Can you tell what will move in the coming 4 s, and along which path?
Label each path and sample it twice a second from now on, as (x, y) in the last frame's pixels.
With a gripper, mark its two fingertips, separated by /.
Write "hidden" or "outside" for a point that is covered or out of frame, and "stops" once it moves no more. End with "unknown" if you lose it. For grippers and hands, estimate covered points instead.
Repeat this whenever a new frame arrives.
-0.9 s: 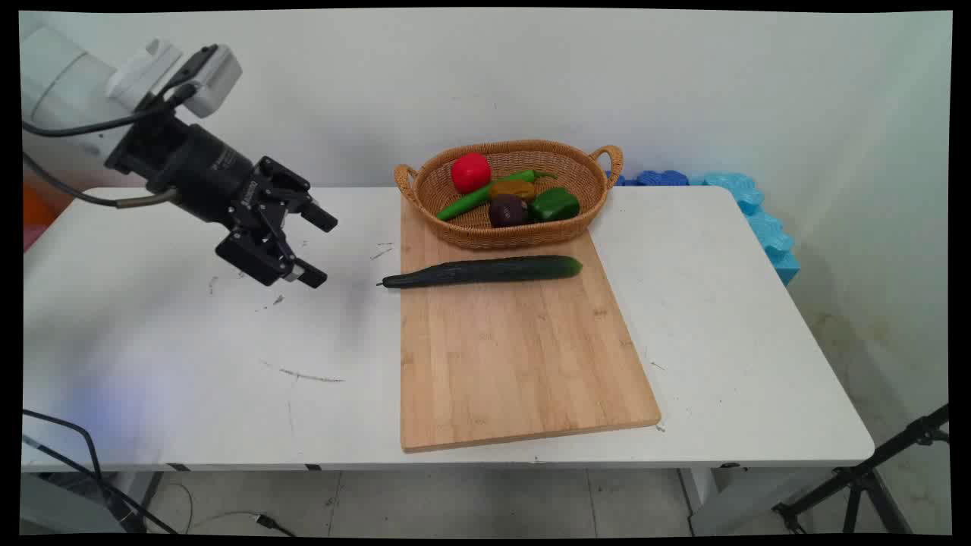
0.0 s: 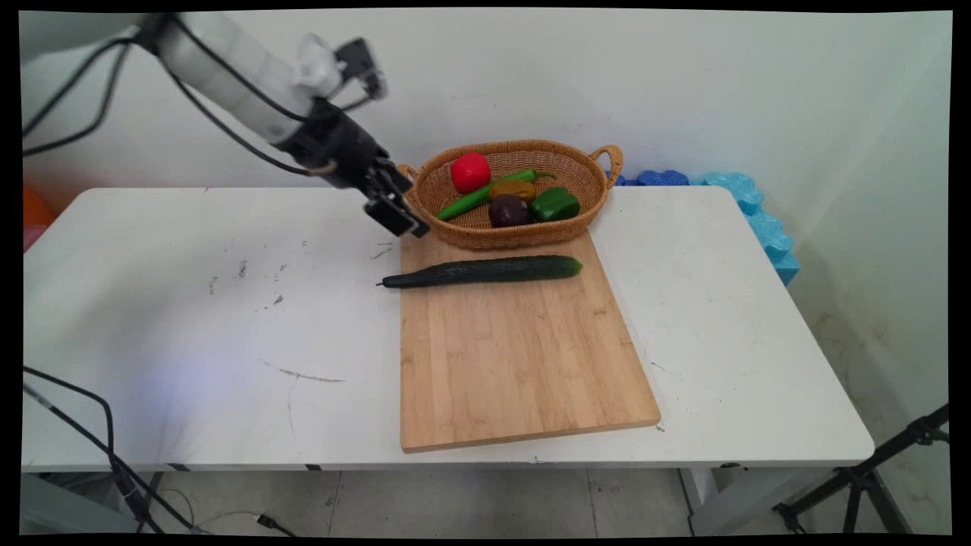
dark green cucumber: (485, 271) (485, 271) (485, 271) (485, 271) (487, 275) (490, 266) (489, 216) (482, 178) (473, 164)
robot gripper: (423, 234)/(411, 187) (438, 256)/(427, 214) (452, 278)/(442, 242) (461, 291)/(453, 263) (460, 293)/(456, 276) (459, 282)/(456, 266) (458, 234)/(453, 219) (455, 195)/(450, 181) (452, 177)/(448, 164)

